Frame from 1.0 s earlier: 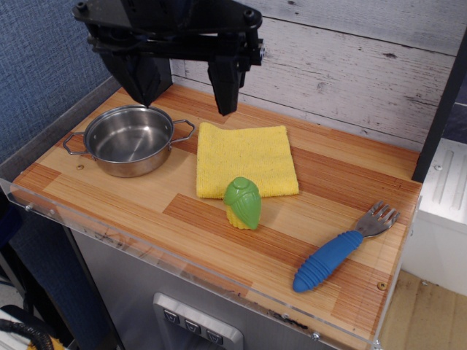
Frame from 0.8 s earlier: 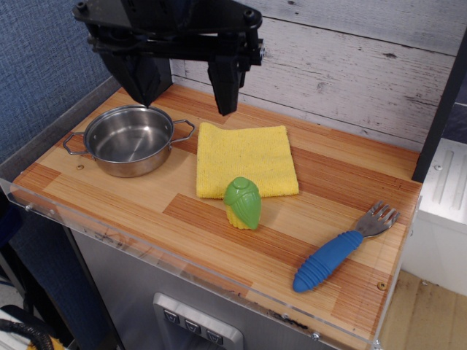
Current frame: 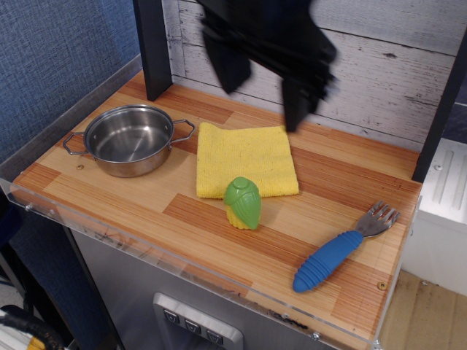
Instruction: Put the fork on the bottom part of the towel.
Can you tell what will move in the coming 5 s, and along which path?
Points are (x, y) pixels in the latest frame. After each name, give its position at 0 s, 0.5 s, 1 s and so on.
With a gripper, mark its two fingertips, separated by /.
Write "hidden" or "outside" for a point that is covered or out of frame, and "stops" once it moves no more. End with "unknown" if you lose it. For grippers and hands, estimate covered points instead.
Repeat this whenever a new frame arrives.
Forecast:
blue-handled fork: (344, 246) (344, 246) (344, 246) (344, 246) (344, 246) (346, 248) (348, 250) (343, 215) (325, 150) (276, 124) (225, 142)
black robot gripper: (231, 92)/(292, 131) (269, 149)/(327, 190) (290, 200)/(344, 239) (290, 220)/(339, 258) (306, 249)/(353, 287) (312, 253)/(348, 283) (319, 258)/(343, 279) (312, 221)/(339, 244) (294, 158)/(320, 179) (244, 133)/(269, 150) (196, 152)/(220, 168)

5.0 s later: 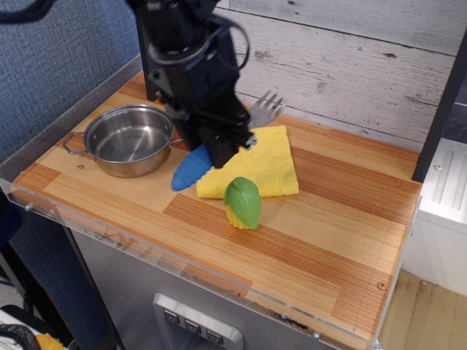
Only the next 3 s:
blue-handled fork: (225, 142) (204, 162) (190, 182) (184, 196) stops
black robot gripper: (196, 152)/(220, 168) (175, 171)/(197, 187) (163, 191)/(185, 205) (154, 206)/(179, 218) (148, 207)/(189, 227) (160, 173)/(201, 194) (180, 114)/(223, 138)

